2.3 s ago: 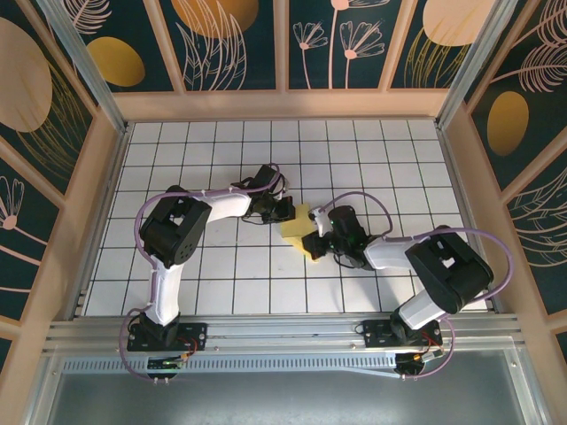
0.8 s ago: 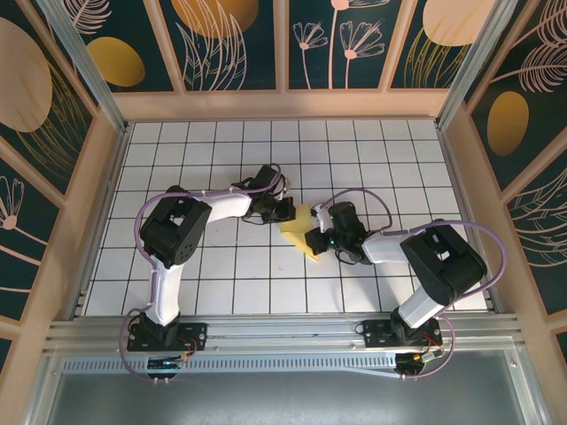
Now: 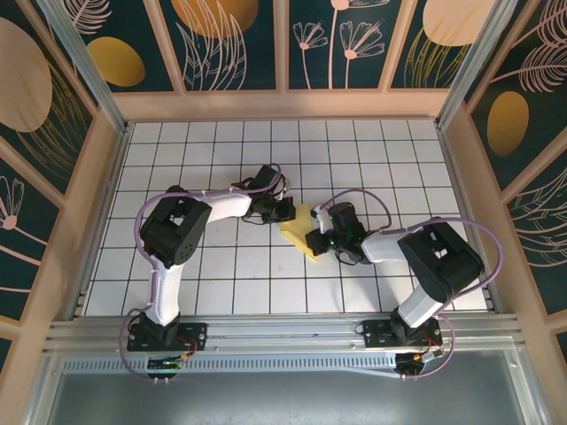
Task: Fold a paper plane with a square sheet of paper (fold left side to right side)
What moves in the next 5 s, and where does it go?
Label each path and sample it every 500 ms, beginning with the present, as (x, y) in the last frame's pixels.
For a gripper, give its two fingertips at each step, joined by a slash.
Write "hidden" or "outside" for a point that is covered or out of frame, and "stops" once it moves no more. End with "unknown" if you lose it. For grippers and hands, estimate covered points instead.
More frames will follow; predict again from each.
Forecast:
robot's left gripper: (292, 217)/(292, 217) (287, 199)/(288, 199) (288, 229)/(288, 229) (292, 232)/(293, 232) stops

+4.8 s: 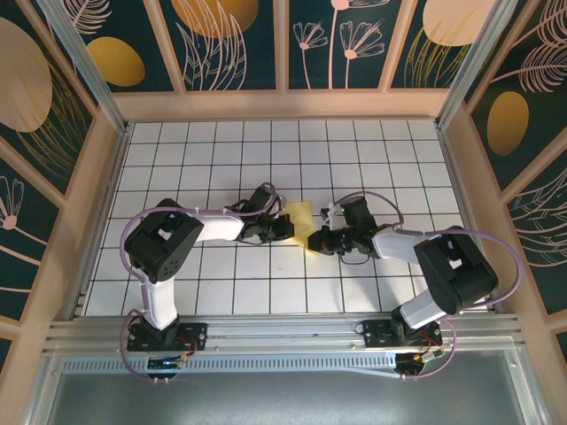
robot's left gripper: (291, 234)/(292, 234) (291, 234)/(292, 234) (291, 234)/(292, 234) (291, 234)/(292, 233) (291, 233)/(292, 233) (291, 233)/(292, 233) (287, 227)/(288, 227) (296, 234)/(296, 234) (302, 239)/(303, 239) stops

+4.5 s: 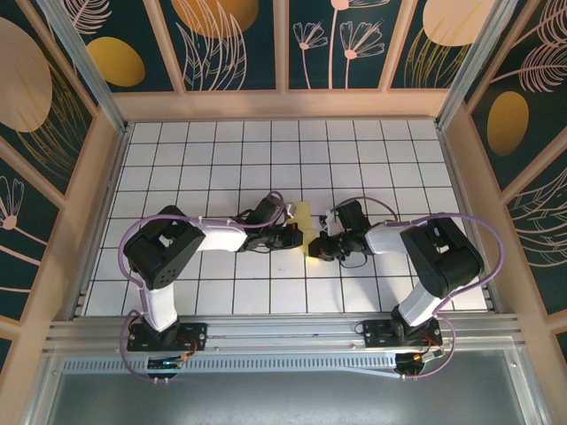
robot's left gripper: (302, 241)/(302, 241) (300, 241)/(300, 241) (291, 236)/(291, 236) (277, 228)/(277, 228) (268, 210)/(268, 210) (290, 231)/(291, 231) stops
robot's right gripper: (307, 255)/(308, 255) (307, 255)/(308, 256) (307, 255)/(308, 255) (307, 255)/(307, 255) (307, 255)/(307, 255) (307, 255)/(307, 255) (307, 255)/(307, 255) (307, 254)/(307, 254) (303, 243)/(303, 243) (298, 244)/(298, 244) (295, 242)/(295, 242)

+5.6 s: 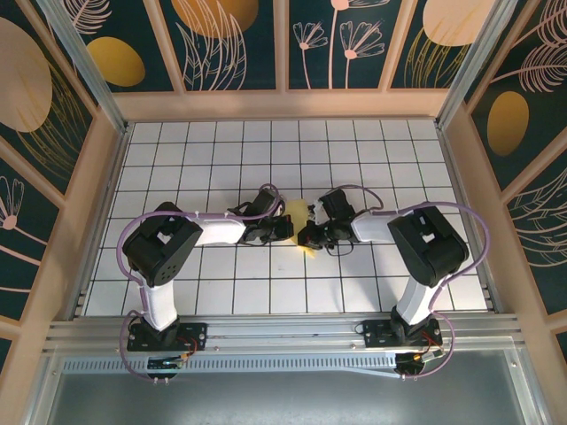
robot's left gripper: (290, 232)/(290, 232) (290, 232)/(290, 232) (289, 230)/(289, 230) (295, 216)/(301, 215) (266, 208)/(276, 204) (264, 212)/(275, 207) (262, 208)/(275, 202) (269, 211)/(281, 205) (284, 207)/(288, 205) stops
robot's right gripper: (298, 244)/(298, 244) (305, 252)/(305, 252) (313, 257)/(313, 257) (325, 233)/(331, 235) (312, 225)/(320, 225) (308, 226)/(310, 226) (309, 220)/(310, 220) (313, 217)/(313, 217) (312, 216)/(313, 216) (314, 215)/(315, 215) (321, 209)/(334, 209)

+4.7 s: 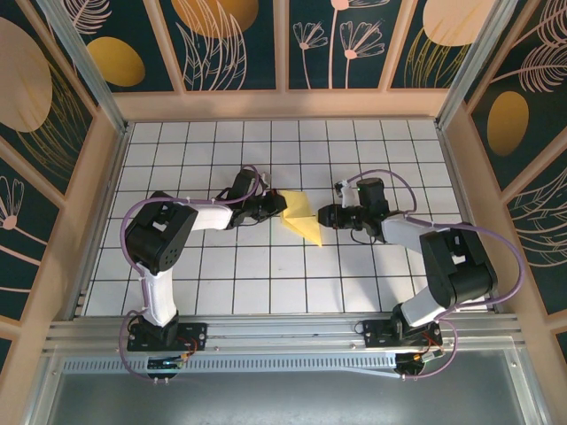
robot's right gripper: (316, 216)/(322, 216) (327, 206)/(343, 204) (316, 221)/(333, 216) (301, 236)/(318, 229) (299, 233)/(319, 224) (295, 230)/(322, 218) (304, 221)/(324, 214) (297, 230)/(315, 222) (302, 230)/(314, 224) (302, 232)/(310, 228) (303, 233)/(311, 229)

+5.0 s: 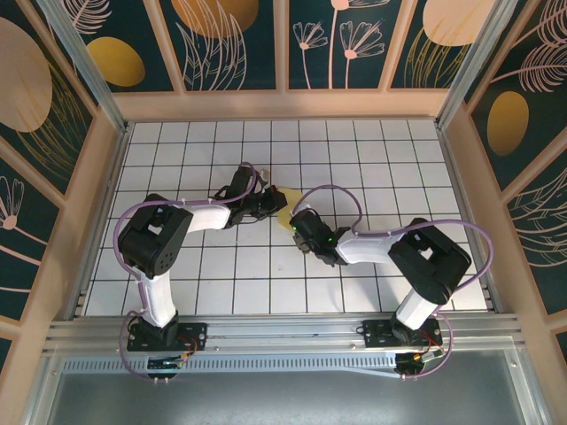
yellow paper sheet: (296, 215) (296, 215) (291, 219) (291, 219) (291, 222) stops
robot's left gripper: (286, 202)/(286, 202) (286, 202)/(286, 202) (277, 199)/(284, 196) (257, 195)/(264, 192) (277, 216)/(284, 213) (281, 218)/(288, 215) (286, 214)/(294, 210) (283, 217)/(292, 213) stops
robot's right gripper: (303, 233)/(311, 229) (305, 234)/(310, 231) (306, 234)/(307, 234) (307, 233)/(307, 233) (304, 238)/(305, 238) (304, 241)/(305, 241) (304, 241)/(304, 241) (303, 243)/(303, 243) (300, 243)/(302, 243) (299, 236)/(304, 236) (299, 226)/(305, 226)

